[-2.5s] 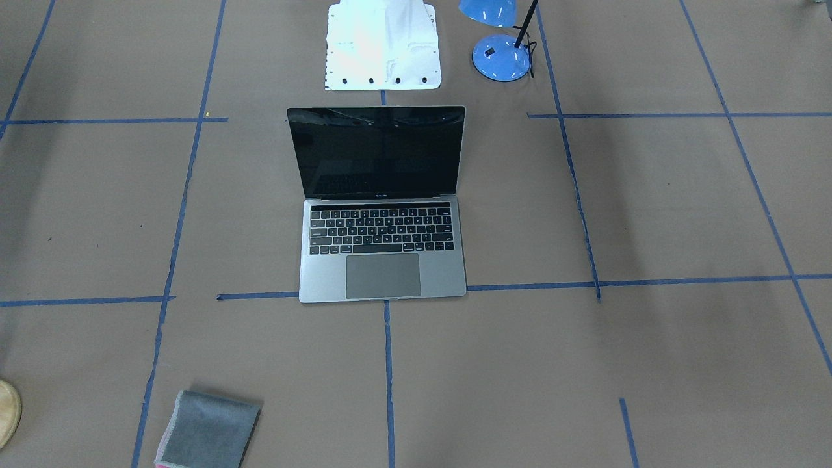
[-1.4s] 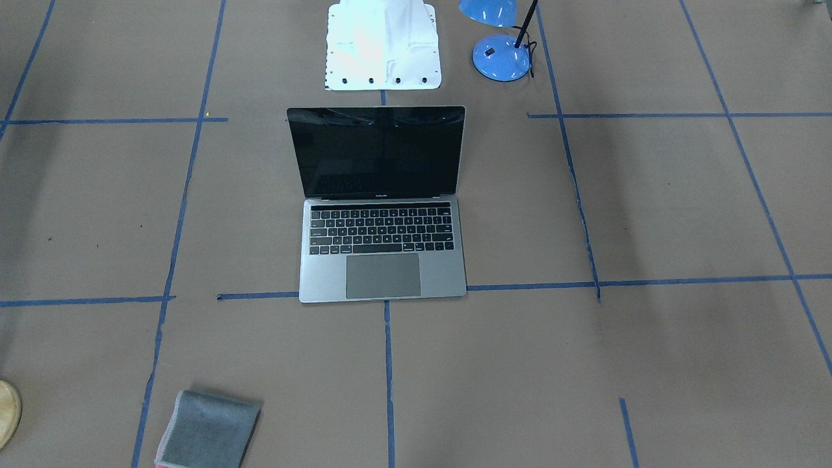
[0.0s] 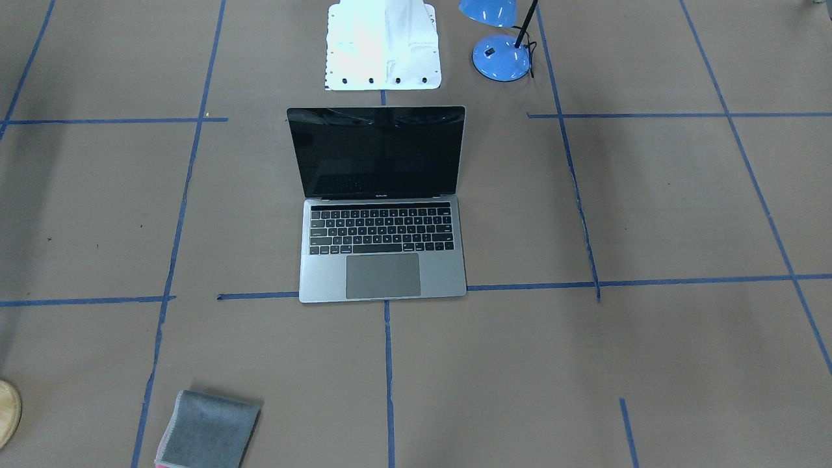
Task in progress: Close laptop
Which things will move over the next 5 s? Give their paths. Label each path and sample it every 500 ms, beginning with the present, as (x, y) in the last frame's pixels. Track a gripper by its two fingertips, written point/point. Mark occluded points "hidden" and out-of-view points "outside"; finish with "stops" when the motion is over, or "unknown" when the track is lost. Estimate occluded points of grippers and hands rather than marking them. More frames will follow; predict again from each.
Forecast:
robot's left gripper: outside outside/(792, 123) (672, 99)/(625, 89) (530, 93)/(509, 88) (461, 78)/(461, 78) (447, 73)/(447, 73) (431, 69)/(431, 69) (421, 82)/(421, 82) (420, 93)/(420, 93) (420, 102)/(419, 102) (420, 105)/(420, 105)
robot's right gripper: outside outside outside outside (111, 127)/(95, 131) (213, 104)/(213, 104) (308, 84)/(308, 84) (331, 92)/(331, 92) (334, 104)/(334, 104) (331, 115)/(331, 115) (337, 135)/(337, 135)

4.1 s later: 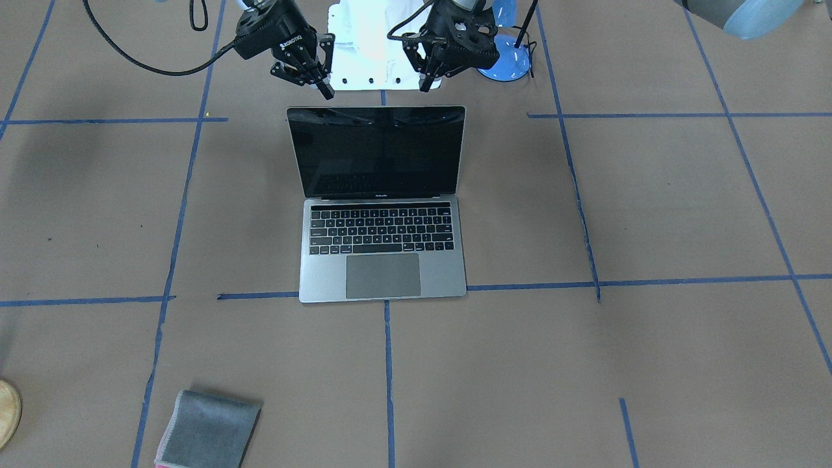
grey laptop: (380, 204) (380, 210) (380, 216) (380, 224) (381, 232) (382, 241) (382, 246) stops
robot's left gripper: (420, 95)/(420, 94) (420, 102)/(419, 102) (420, 106)/(420, 106) (416, 119)/(415, 119) (424, 156)/(423, 156) (431, 185)/(431, 185) (425, 198)/(425, 198) (427, 219)/(427, 219) (429, 231)/(429, 231) (427, 254)/(427, 254) (430, 268)/(430, 268)
robot's right gripper: (333, 106)/(333, 106) (332, 118)/(332, 118) (336, 137)/(336, 137) (329, 150)/(329, 150) (323, 158)/(323, 158) (318, 175)/(318, 175) (321, 197)/(321, 197) (331, 222)/(331, 222) (333, 254)/(333, 254) (329, 261)/(329, 261) (324, 262)/(324, 262)

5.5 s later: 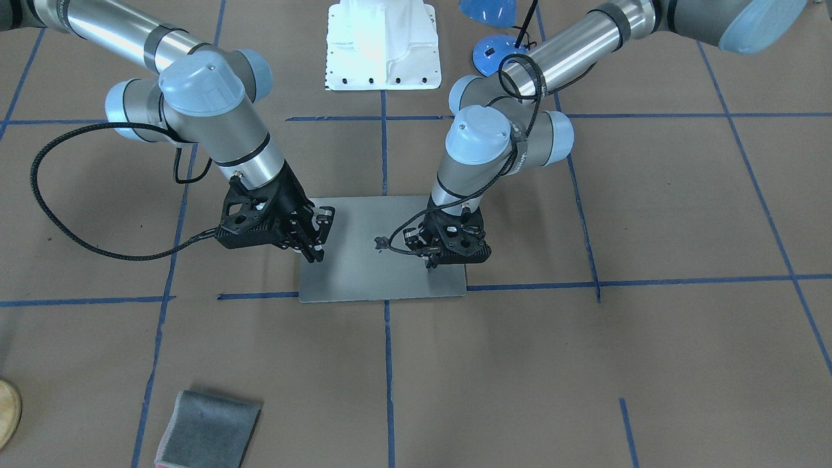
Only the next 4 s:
robot's left gripper: (429, 270)/(426, 270) (465, 270)/(431, 272) (569, 247)/(518, 248) (726, 215)/(671, 212) outside/(801, 184) outside outside stops
robot's right gripper: (322, 260)/(314, 261) (295, 248)/(253, 253) (199, 214)/(140, 222) (33, 182)/outside outside outside outside outside outside

